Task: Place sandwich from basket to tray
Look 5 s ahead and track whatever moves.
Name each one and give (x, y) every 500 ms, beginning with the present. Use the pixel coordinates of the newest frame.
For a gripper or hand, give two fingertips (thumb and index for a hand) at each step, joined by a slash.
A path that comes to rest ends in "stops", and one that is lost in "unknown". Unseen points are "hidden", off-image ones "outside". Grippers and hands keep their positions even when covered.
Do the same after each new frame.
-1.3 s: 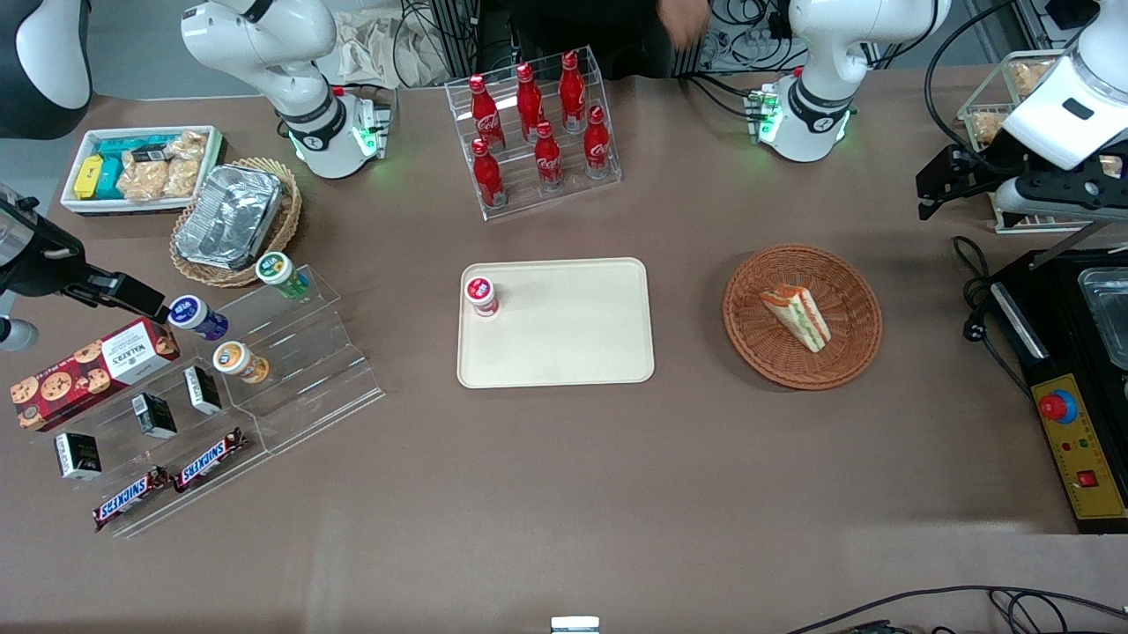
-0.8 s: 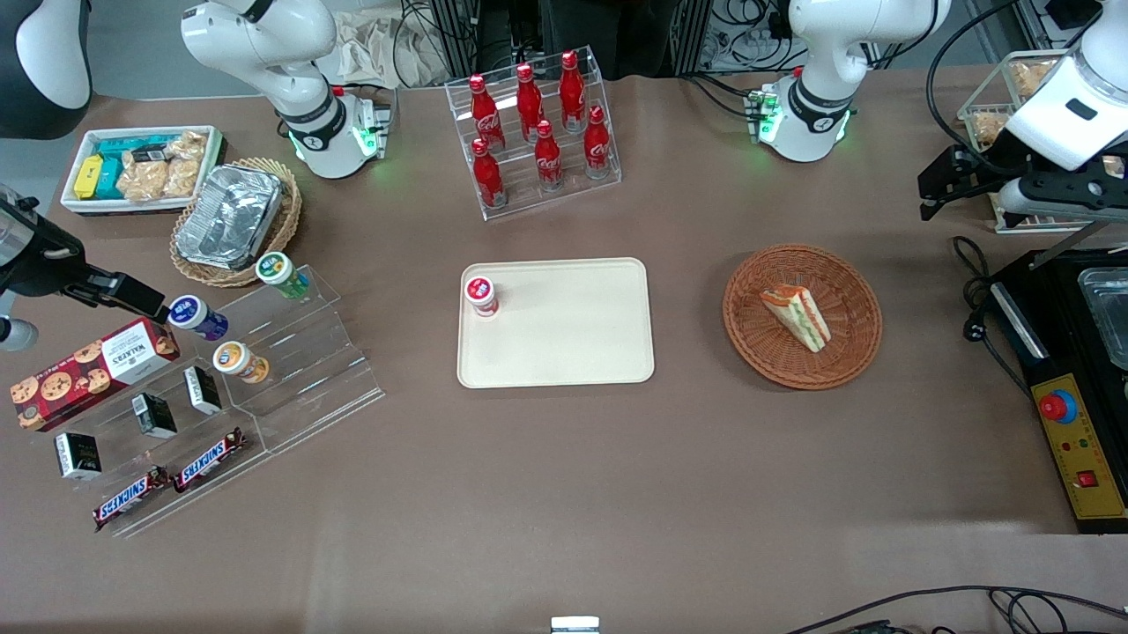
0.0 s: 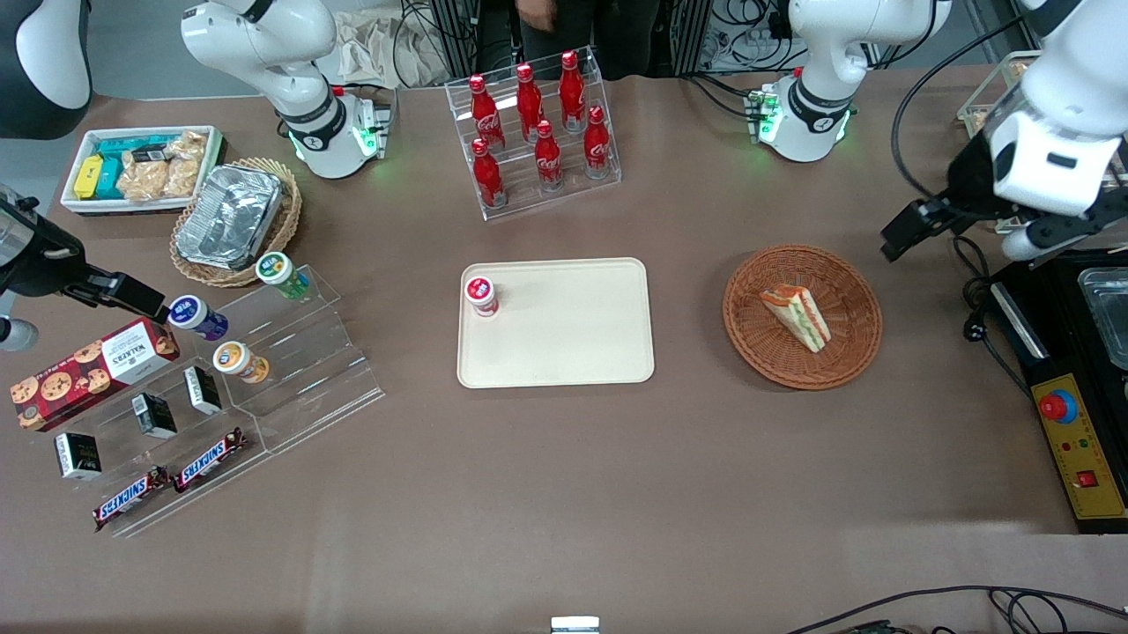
wrapped triangular sandwich: (798, 317) (798, 317) (798, 317) (798, 317) (798, 317) (798, 317) (798, 317) (798, 320) (809, 319) (814, 311) (773, 306)
hand on the left: (552, 19)/(546, 30) (514, 52)/(508, 64) (479, 63)/(473, 75) (512, 54)/(505, 66) (573, 28)/(567, 40) (575, 22)/(570, 34) (562, 23)/(557, 35) outside outside outside outside
hand on the right: outside outside (614, 7)/(620, 12) (649, 7)/(656, 11) outside outside outside outside outside outside outside
gripper: (888, 259)/(945, 235) (856, 287)/(901, 252) (824, 305)/(860, 268) (797, 307)/(830, 274) (792, 306)/(825, 276) (791, 313)/(823, 282) (784, 326)/(813, 296) (785, 326)/(801, 309) (794, 327)/(805, 318) (830, 307)/(839, 299) (760, 287)/(772, 284)

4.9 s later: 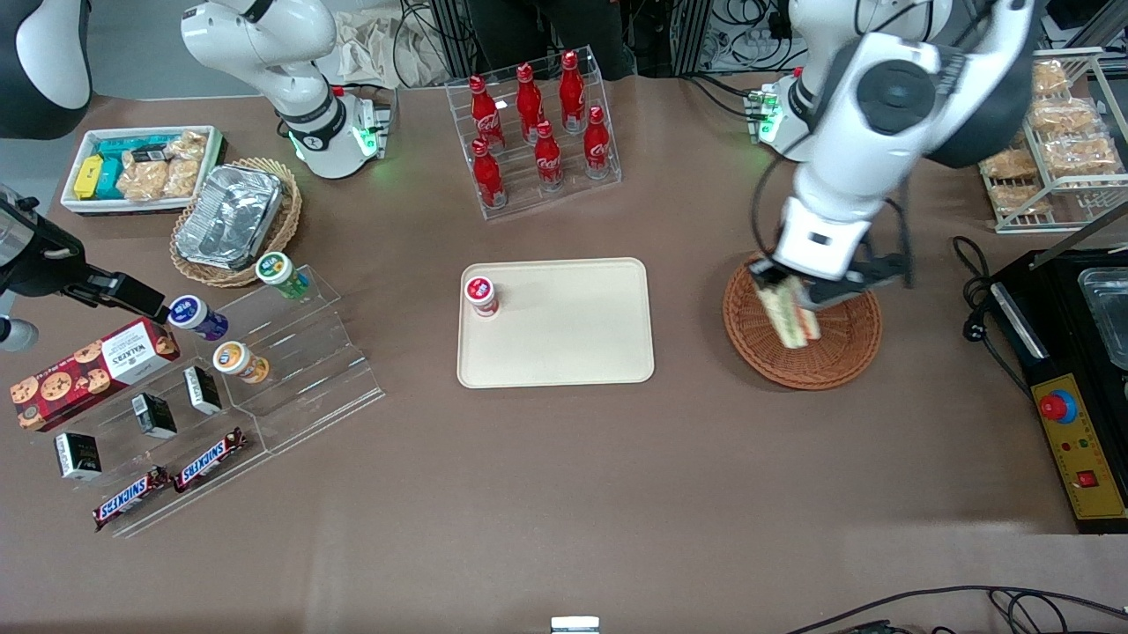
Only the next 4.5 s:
wrapped triangular sandwich: (786, 308) (692, 291) (636, 307) (622, 321) stops
gripper: (775, 292)/(786, 287) (676, 269)/(689, 267) (621, 288)/(633, 288) (611, 304)/(621, 304) (621, 313)/(630, 313) (608, 314)/(636, 314) (599, 316)/(645, 316) (643, 303)/(700, 297) (760, 298)/(827, 292) (870, 276)/(943, 270)

